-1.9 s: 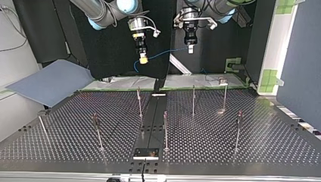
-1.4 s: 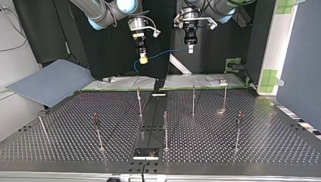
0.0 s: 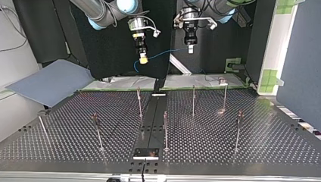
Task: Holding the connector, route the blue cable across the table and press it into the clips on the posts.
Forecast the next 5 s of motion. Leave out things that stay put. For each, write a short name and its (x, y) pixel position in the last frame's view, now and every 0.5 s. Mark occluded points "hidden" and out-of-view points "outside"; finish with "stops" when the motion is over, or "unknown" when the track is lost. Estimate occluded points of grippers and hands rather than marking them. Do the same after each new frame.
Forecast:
blue cable: (172, 50) (172, 49) (173, 46) (174, 45) (175, 45) (177, 48) (183, 57) (190, 65) (196, 67) (203, 69) (207, 75)
robot's left gripper: (189, 52) (189, 52) (189, 52) (191, 51) (196, 50) (196, 50) (204, 60) (216, 67) (231, 66) (228, 73) (233, 81)
robot's right gripper: (144, 60) (144, 60) (149, 52) (149, 51) (149, 51) (149, 55) (156, 67) (162, 79) (168, 82) (176, 83) (181, 86)

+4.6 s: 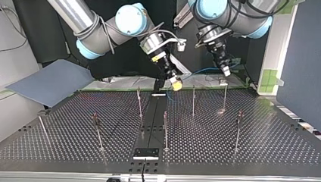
blue cable: (204, 69) (208, 76) (215, 86) (219, 95) (222, 93) (223, 100) (220, 105) (217, 110) (216, 111) (217, 110) (218, 107)
robot's left gripper: (226, 74) (236, 83) (250, 95) (260, 113) (261, 115) (262, 121) (265, 128) (259, 138) (264, 138) (265, 129) (259, 115)
robot's right gripper: (178, 84) (181, 87) (188, 95) (193, 103) (198, 101) (198, 106) (192, 110) (185, 115) (182, 117) (183, 116) (185, 115)

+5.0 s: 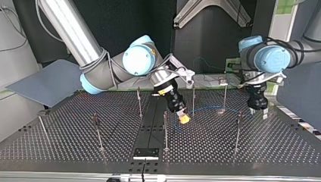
blue cable: (218, 107) (218, 107) (217, 107) (217, 107) (217, 107) (217, 107) (217, 107) (217, 110) (217, 112) (217, 108) (217, 100)
robot's left gripper: (259, 115) (250, 100) (247, 98) (245, 104) (233, 106) (225, 108) (218, 116) (218, 124) (222, 123) (222, 117) (224, 106)
robot's right gripper: (185, 115) (185, 115) (183, 116) (182, 116) (182, 116) (181, 117) (181, 117) (181, 117) (181, 116) (182, 115) (180, 105)

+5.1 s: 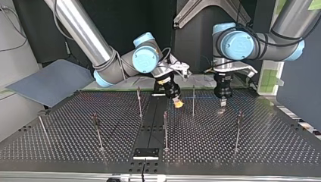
blue cable: (217, 99) (215, 89) (214, 84) (214, 87) (215, 89) (215, 92) (215, 98) (213, 101) stops
robot's left gripper: (223, 104) (213, 91) (208, 87) (208, 88) (207, 92) (204, 93) (204, 97) (203, 100) (203, 103) (207, 100) (206, 93)
robot's right gripper: (179, 101) (175, 94) (173, 90) (175, 88) (171, 92) (170, 91) (165, 94) (162, 96) (160, 97) (160, 97) (157, 96)

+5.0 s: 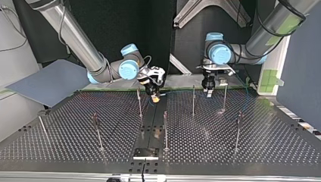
robot's left gripper: (206, 93) (205, 82) (196, 77) (181, 78) (169, 84) (177, 92) (177, 95) (179, 101) (181, 99) stops
robot's right gripper: (157, 96) (157, 96) (155, 97) (154, 98) (154, 98) (154, 98) (154, 98) (154, 98) (154, 98) (154, 101) (150, 105)

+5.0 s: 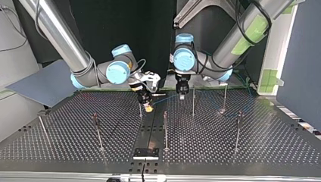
blue cable: (207, 103) (205, 103) (202, 104) (201, 104) (201, 106) (201, 108) (201, 109) (200, 112) (199, 118) (198, 120) (197, 120)
robot's left gripper: (181, 98) (181, 102) (177, 105) (177, 109) (176, 113) (178, 116) (180, 121) (179, 126) (185, 136) (187, 139) (186, 136)
robot's right gripper: (150, 105) (145, 106) (142, 111) (132, 117) (136, 113) (136, 113) (135, 114) (135, 114) (125, 122) (123, 122) (119, 123)

